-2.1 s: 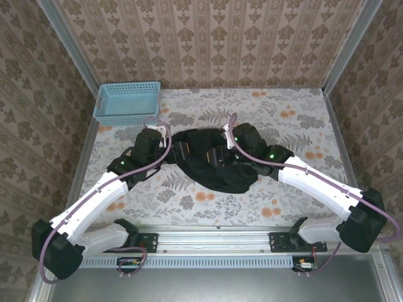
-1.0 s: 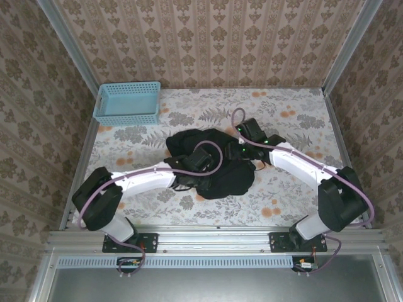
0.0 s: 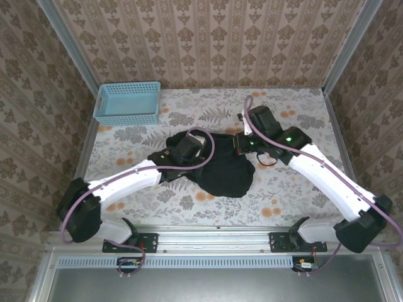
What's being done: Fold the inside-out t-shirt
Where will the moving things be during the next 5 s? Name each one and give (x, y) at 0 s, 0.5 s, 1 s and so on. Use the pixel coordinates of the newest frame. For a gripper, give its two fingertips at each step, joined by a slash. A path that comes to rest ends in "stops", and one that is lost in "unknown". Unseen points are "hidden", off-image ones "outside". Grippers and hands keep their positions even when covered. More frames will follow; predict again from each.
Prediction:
robot's left gripper: (201, 162)/(201, 162) (192, 160)/(198, 162) (203, 155)/(214, 159) (211, 152)/(211, 152) (210, 149)/(211, 149) (210, 149)/(210, 149) (207, 148)/(207, 148) (204, 160)/(213, 164) (216, 167)/(216, 167) (214, 173)/(215, 173) (211, 190)/(211, 190)
robot's right gripper: (237, 141)/(237, 141) (221, 143)/(222, 143) (208, 139)/(209, 139) (220, 140)/(223, 141) (219, 158)/(226, 156) (214, 155)/(216, 154) (219, 150)/(219, 150) (218, 149)/(218, 149) (218, 150)/(218, 150) (227, 147)/(228, 147) (245, 130)/(246, 131)

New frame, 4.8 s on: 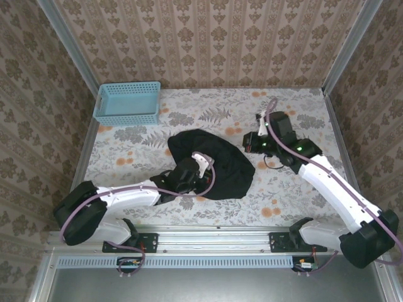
robot's left gripper: (213, 177)/(213, 177) (212, 189)/(212, 189) (211, 187)/(211, 187) (211, 187)/(212, 188) (210, 186)/(210, 186) (201, 188)/(202, 188) (201, 187)/(202, 188) (201, 187)/(202, 188) (198, 185)/(198, 185) (189, 146)/(189, 146) (196, 159)/(205, 164)
robot's right gripper: (243, 141)/(243, 141) (231, 147)/(237, 147) (222, 171)/(229, 171) (232, 149)/(233, 149) (226, 155)/(230, 154) (237, 152)/(248, 152) (224, 169)/(236, 168) (213, 169)/(222, 168) (222, 163)/(222, 163) (244, 153)/(244, 153) (225, 148)/(225, 148)

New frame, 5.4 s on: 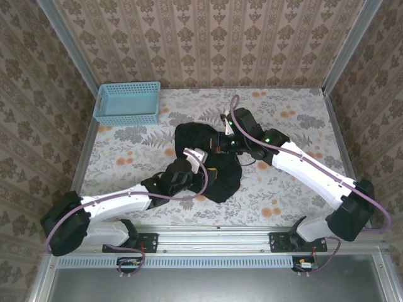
robot's left gripper: (202, 162)/(214, 169) (212, 151)/(217, 152) (218, 152)/(219, 152) (216, 160)/(216, 160) (214, 166)/(214, 166) (210, 171)/(210, 171) (208, 171)/(208, 171) (209, 170)/(212, 171) (211, 171)/(218, 172) stops
robot's right gripper: (212, 143)/(213, 143) (219, 142)/(219, 142) (228, 135)/(230, 136) (234, 143)/(245, 143) (224, 167)/(233, 166) (217, 172)/(226, 170) (224, 170)/(225, 170) (239, 181)/(241, 180) (234, 173)/(242, 173) (230, 169)/(239, 168) (238, 170)/(238, 170)

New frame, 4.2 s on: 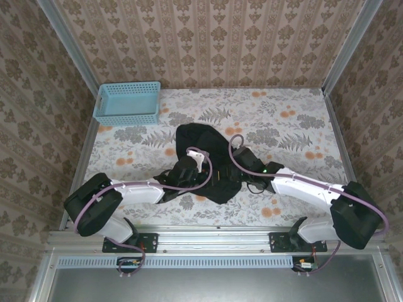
black t-shirt: (209, 164) (209, 164) (210, 164) (213, 163) (216, 162) (219, 162) (219, 161) (220, 161) (220, 161) (226, 159) (232, 158)
robot's left gripper: (212, 172)/(218, 173) (210, 173)/(217, 175) (206, 171)/(215, 172) (208, 168)/(217, 170) (210, 170)/(220, 171) (208, 171)/(218, 173) (212, 167)/(222, 170) (177, 149)/(191, 149) (185, 152)/(196, 150) (199, 154)/(200, 153) (201, 146)/(201, 146)
robot's right gripper: (231, 170)/(239, 169) (232, 170)/(240, 169) (245, 172)/(246, 172) (263, 177)/(266, 178) (260, 161)/(261, 162) (279, 152)/(279, 152) (270, 153)/(280, 155) (230, 165)/(246, 162) (215, 176)/(231, 172) (237, 169)/(244, 169) (266, 159)/(271, 160)

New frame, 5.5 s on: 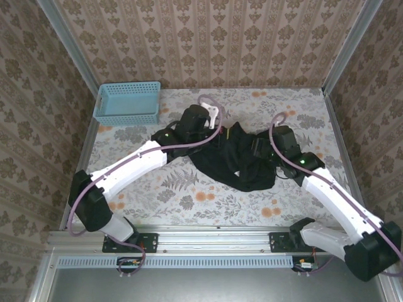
black t-shirt: (235, 157) (239, 165) (237, 166) (236, 166) (236, 165) (240, 162) (245, 159) (248, 156) (235, 147) (220, 140) (218, 151)
robot's left gripper: (226, 132)/(226, 133) (252, 168)/(256, 170) (222, 160)/(233, 163) (226, 158)/(226, 158) (227, 148)/(236, 150) (222, 141)/(222, 141) (205, 112)/(213, 114) (226, 154)/(234, 158) (198, 121)/(198, 122) (181, 122)/(181, 122) (178, 128)/(183, 129)
robot's right gripper: (258, 144)/(274, 146) (275, 147)/(291, 153) (251, 156)/(265, 159) (261, 149)/(261, 149) (268, 155)/(268, 155) (271, 132)/(271, 132) (267, 115)/(268, 115) (261, 110)/(262, 110) (278, 103)/(278, 103) (271, 115)/(271, 115) (250, 122)/(258, 122)

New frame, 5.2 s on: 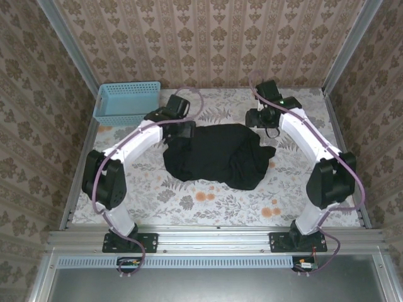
robot's left gripper: (177, 128)/(191, 129) (209, 157)/(221, 159) (208, 157)/(220, 157) (203, 158)/(214, 158) (220, 156)/(233, 159) (211, 159)/(212, 160) (211, 162)/(211, 162) (214, 163)/(215, 163) (213, 163)/(213, 163) (202, 168)/(208, 168) (200, 171)/(206, 171)
robot's right gripper: (250, 122)/(263, 122) (236, 156)/(246, 157) (235, 160)/(238, 160) (250, 157)/(250, 157) (254, 165)/(254, 165) (265, 168)/(266, 168) (252, 164)/(264, 165) (223, 165)/(232, 164) (217, 164)/(223, 164) (214, 167)/(220, 167) (212, 171)/(213, 171)

